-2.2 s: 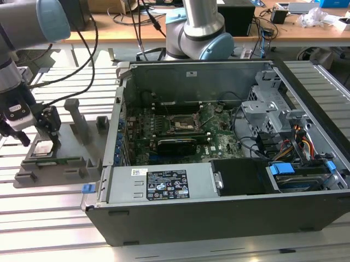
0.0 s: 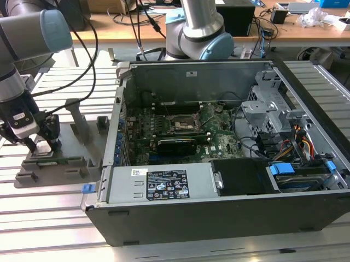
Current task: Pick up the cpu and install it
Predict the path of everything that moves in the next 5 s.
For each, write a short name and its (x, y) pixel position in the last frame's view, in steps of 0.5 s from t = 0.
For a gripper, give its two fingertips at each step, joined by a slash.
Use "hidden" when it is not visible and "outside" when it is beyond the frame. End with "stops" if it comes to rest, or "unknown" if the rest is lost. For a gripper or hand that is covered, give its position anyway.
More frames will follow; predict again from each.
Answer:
silver square CPU: (43, 148) (41, 145) (39, 142) (38, 139) (36, 136) (34, 134) (31, 130) (27, 125) (23, 117) (19, 111) (15, 104)
gripper: (55, 147)/(37, 149) (53, 144)/(35, 145) (51, 140)/(33, 142) (50, 138)/(32, 140) (49, 135)/(31, 137) (47, 132)/(28, 134) (46, 129)/(27, 131) (42, 123)/(22, 125) (37, 115)/(17, 117) (35, 111)/(14, 113) (30, 104)/(9, 105)

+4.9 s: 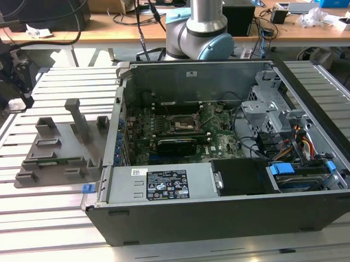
silver square CPU: (16, 105) (12, 100) (9, 96) (7, 90) (5, 84) (3, 79) (1, 73) hidden hidden hidden hidden
gripper: (31, 105)/(10, 107) (28, 100)/(6, 102) (25, 95)/(3, 97) (23, 91)/(0, 93) (20, 87)/outside (17, 82)/outside (13, 74)/outside (7, 66)/outside (6, 63)/outside stops

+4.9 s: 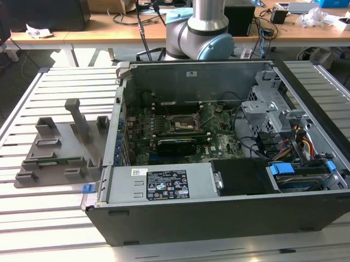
silver square CPU: hidden hidden (0, 63) (3, 63) (7, 63) (10, 63) (15, 62) (20, 62) (25, 62) (32, 62) (40, 62)
gripper: (6, 63)/outside (8, 63)/outside (11, 63)/outside (15, 63)/outside (20, 63)/outside (27, 63)/(1, 65) (33, 62)/(7, 64) (37, 62)/(11, 64) (41, 62)/(16, 64) (48, 62)/(23, 64) (57, 62)/(32, 64)

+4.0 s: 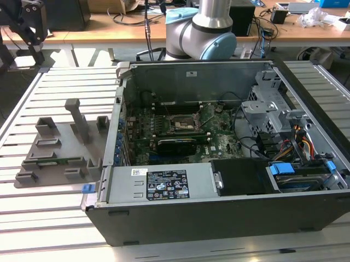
silver square CPU: (25, 62) (32, 62) (40, 62) (47, 62) (54, 62) (62, 62) (69, 61) (76, 61) (84, 61) (92, 61) (99, 63)
gripper: (41, 62)/(16, 64) (48, 62)/(23, 64) (57, 62)/(32, 64) (64, 62)/(39, 64) (71, 62)/(46, 64) (78, 62)/(54, 64) (87, 62)/(63, 64) (96, 62)/(71, 64) (102, 62)/(78, 64) (109, 62)/(85, 64) (116, 65)/(92, 66)

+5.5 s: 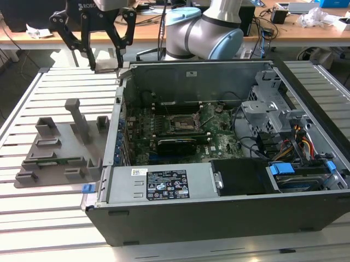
silver square CPU: (106, 65) (111, 66) (116, 67) (121, 68) (127, 69) (132, 69) (137, 69) (141, 70) (146, 70) (154, 73) (159, 74)
gripper: (123, 67)/(100, 68) (128, 68)/(105, 69) (133, 69)/(110, 70) (138, 70)/(115, 72) (142, 70)/(119, 72) (147, 71)/(124, 73) (152, 71)/(129, 73) (157, 72)/(135, 73) (161, 73)/(139, 74) (167, 75)/(145, 77) (173, 77)/(152, 78)

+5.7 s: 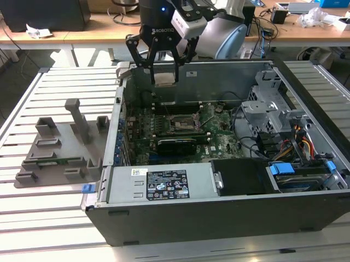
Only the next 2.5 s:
silver square CPU: (165, 79) (167, 82) (171, 85) (176, 87) (181, 89) (187, 91)
gripper: (177, 81)/(157, 83) (179, 85)/(160, 86) (182, 86)/(163, 87) (187, 87)/(168, 88) (193, 91)/(174, 92) (199, 94)/(181, 96)

